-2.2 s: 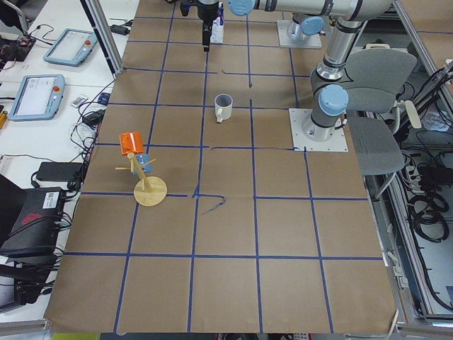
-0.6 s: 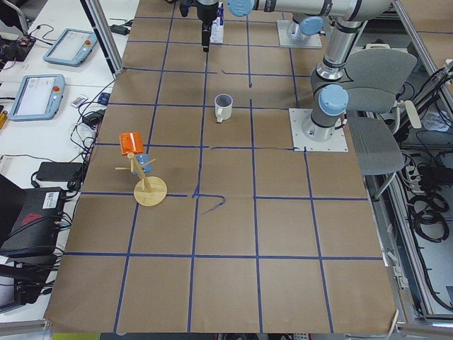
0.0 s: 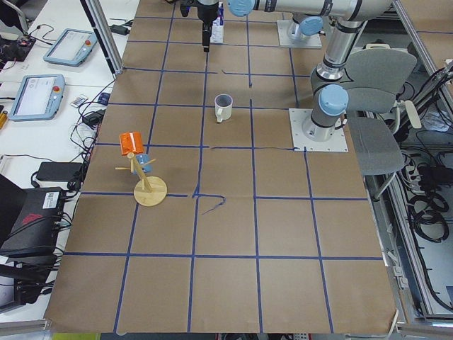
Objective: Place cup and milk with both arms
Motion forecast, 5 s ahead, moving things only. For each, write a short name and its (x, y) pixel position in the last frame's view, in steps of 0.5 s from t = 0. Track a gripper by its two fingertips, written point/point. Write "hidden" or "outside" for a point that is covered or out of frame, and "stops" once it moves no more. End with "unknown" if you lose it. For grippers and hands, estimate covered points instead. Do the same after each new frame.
white mug: (224, 108) (224, 108) (224, 108) (224, 108) (224, 108) (224, 108) (224, 108) (224, 101) (226, 82) (226, 71) (226, 64)
robot's left gripper: (207, 53)/(208, 39) (207, 53)/(208, 39) (209, 55)/(210, 40) (212, 59)/(213, 45) (215, 76)/(216, 62) (223, 97)/(225, 84) (225, 99)/(226, 94) (225, 96)/(225, 95) (226, 75)/(226, 75) (228, 55)/(227, 55) (226, 58)/(225, 52)

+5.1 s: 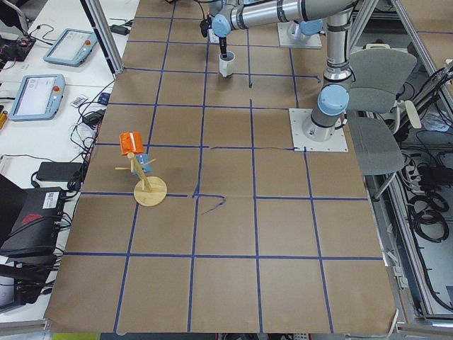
blue and white milk carton: (216, 25) (216, 25) (216, 25) (216, 25) (215, 23) (215, 26) (220, 36) (221, 41) stops
robot's left gripper: (225, 58)/(224, 51) (217, 51)/(219, 39) (218, 52)/(221, 39) (219, 56)/(221, 42) (214, 56)/(216, 41) (213, 55)/(214, 41) (214, 50)/(216, 36) (217, 46)/(219, 32) stops
robot's right gripper: outside outside (210, 10)/(210, 1) (215, 17)/(215, 9) (217, 18)/(217, 14) (215, 18)/(215, 15) (221, 30)/(221, 27) (223, 35)/(223, 32) (222, 35)/(222, 31) (207, 20)/(207, 12) (192, 2)/outside

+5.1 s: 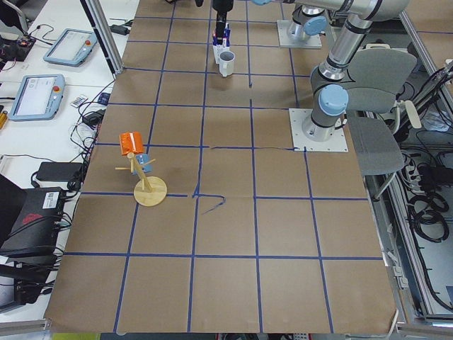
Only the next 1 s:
robot's right gripper: (192, 2)/outside outside outside

